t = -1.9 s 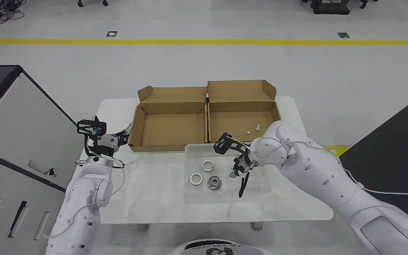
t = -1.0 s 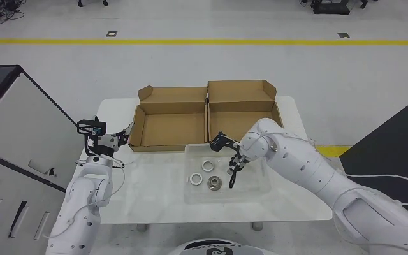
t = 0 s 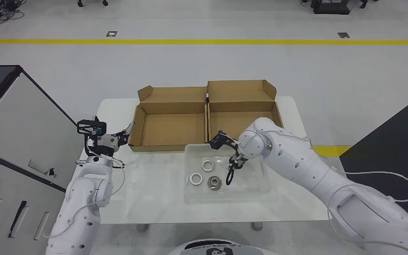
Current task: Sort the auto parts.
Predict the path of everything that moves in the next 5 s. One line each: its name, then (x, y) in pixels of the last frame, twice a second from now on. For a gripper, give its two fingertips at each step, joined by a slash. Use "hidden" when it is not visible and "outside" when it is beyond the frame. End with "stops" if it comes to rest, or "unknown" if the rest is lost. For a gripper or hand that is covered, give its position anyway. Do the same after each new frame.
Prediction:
small silver bolt: hidden hidden hidden (252, 118) (290, 110) (303, 99) (269, 98) (262, 96) (270, 87) (267, 85) (266, 89)
robot's right gripper: (231, 170)/(237, 164) (235, 166)/(235, 165) (241, 140)/(241, 139) (251, 115)/(251, 115) (293, 108)/(293, 108) (295, 96)/(294, 96) (250, 98)/(249, 98) (241, 99)/(241, 99) (298, 86)/(297, 87) (249, 86)/(248, 87) (265, 90)/(264, 90)

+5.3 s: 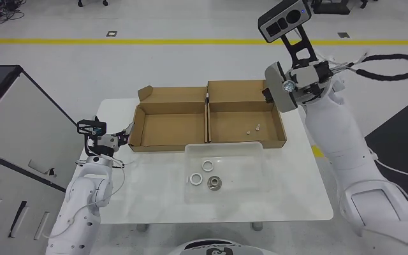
small silver bolt: (289, 86) (287, 92) (298, 93) (316, 87) (311, 84) (282, 82) (250, 87) (237, 96) (237, 101) hidden hidden
robot's right gripper: (280, 89)/(279, 89) (280, 89)/(279, 89) (288, 98)/(287, 98) (309, 88)/(308, 89) (305, 90)/(303, 91) (302, 90)/(301, 90) (249, 89)/(249, 90) (232, 94)/(233, 94) (243, 103)/(243, 103) (251, 110)/(251, 110) (251, 116)/(251, 116)

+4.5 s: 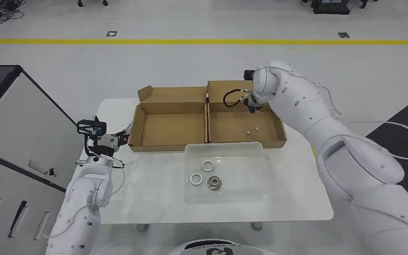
robot's right gripper: (251, 109)/(251, 109) (251, 116)/(251, 116) (249, 122)/(249, 122) (251, 125)/(251, 125) (246, 124)/(254, 124) (235, 110)/(254, 111) (219, 87)/(249, 95) (210, 78)/(239, 91) (242, 93)/(254, 114) (303, 112)/(287, 137) (323, 117)/(298, 142)

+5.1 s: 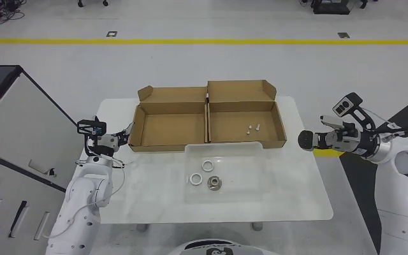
robot's left gripper: (93, 119)/(135, 124) (125, 102)/(163, 120) (167, 96)/(195, 129) (196, 106)/(211, 145) (211, 123)/(216, 164) (211, 140)/(212, 180) (217, 151)/(215, 190) (220, 155)/(218, 193) stops

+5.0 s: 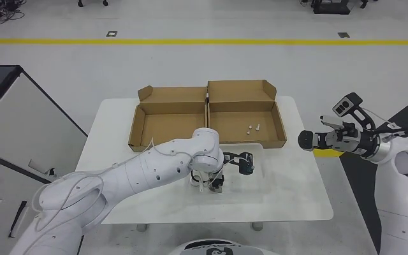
robot's left gripper: (221, 157)/(219, 194) (219, 156)/(216, 193) (220, 165)/(217, 193) (216, 172)/(215, 192) (215, 174)/(214, 192) (214, 174)/(213, 191) (215, 173)/(214, 190) (215, 175)/(215, 189) (216, 176)/(215, 191) (216, 177)/(216, 191) (215, 183)/(215, 186)

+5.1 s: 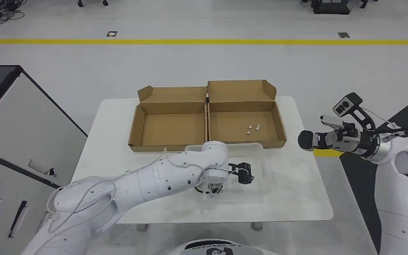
round metal flange: hidden (221, 178) (225, 171) (229, 146) (226, 119) (218, 105) (205, 90) (169, 72) (170, 86) (172, 100) (173, 111)
robot's left gripper: (216, 183)/(216, 185) (222, 174)/(222, 178) (224, 170)/(224, 174) (226, 141)/(228, 144) (226, 115)/(226, 117) (219, 104)/(218, 107) (204, 81)/(201, 84) (167, 68)/(160, 72) (126, 63)/(117, 66) (178, 88)/(172, 91) (164, 104)/(155, 108)

